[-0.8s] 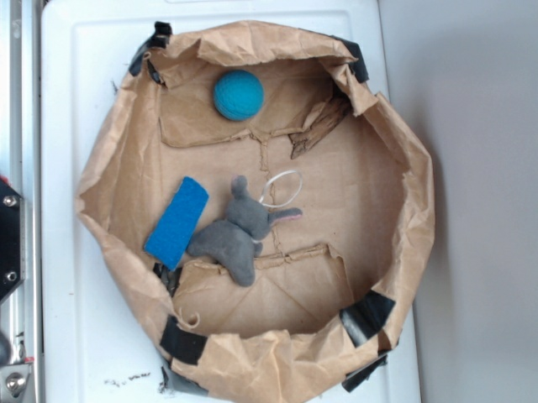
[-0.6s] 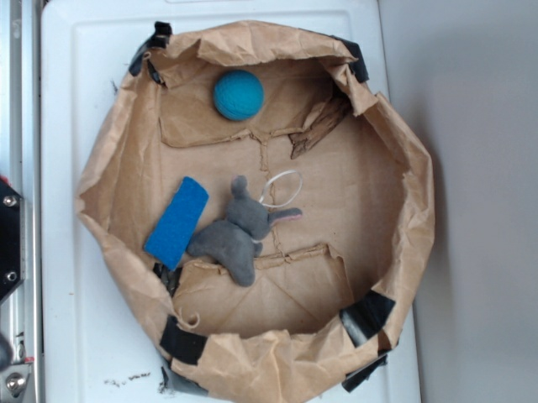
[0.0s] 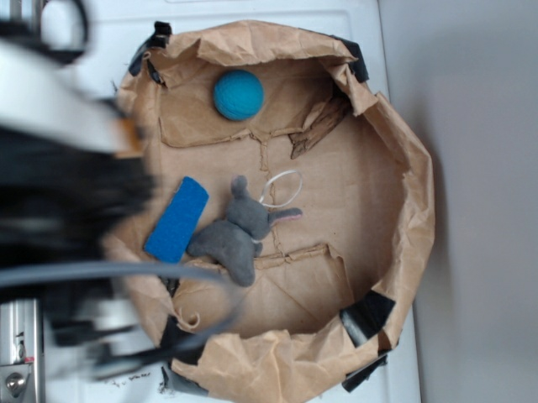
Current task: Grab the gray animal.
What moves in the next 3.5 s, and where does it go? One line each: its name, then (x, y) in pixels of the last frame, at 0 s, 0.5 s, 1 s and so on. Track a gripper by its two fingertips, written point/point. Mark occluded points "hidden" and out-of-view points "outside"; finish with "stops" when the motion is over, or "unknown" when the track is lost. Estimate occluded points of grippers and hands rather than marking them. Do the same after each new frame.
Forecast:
gray plush rabbit: (237, 233) (237, 233) (237, 233) (237, 232) (235, 225) (232, 219) (227, 217) (218, 215)
blue rectangular sponge: (177, 222) (177, 222) (177, 222) (177, 222) hidden hidden (149, 200) (145, 204)
black robot gripper: (88, 134)/(105, 312) (254, 118)/(269, 291) (265, 122)/(277, 277) (257, 138)/(277, 265) (242, 157)/(260, 270) (226, 179)/(243, 264) (219, 189)/(233, 250) (207, 191)/(222, 251)

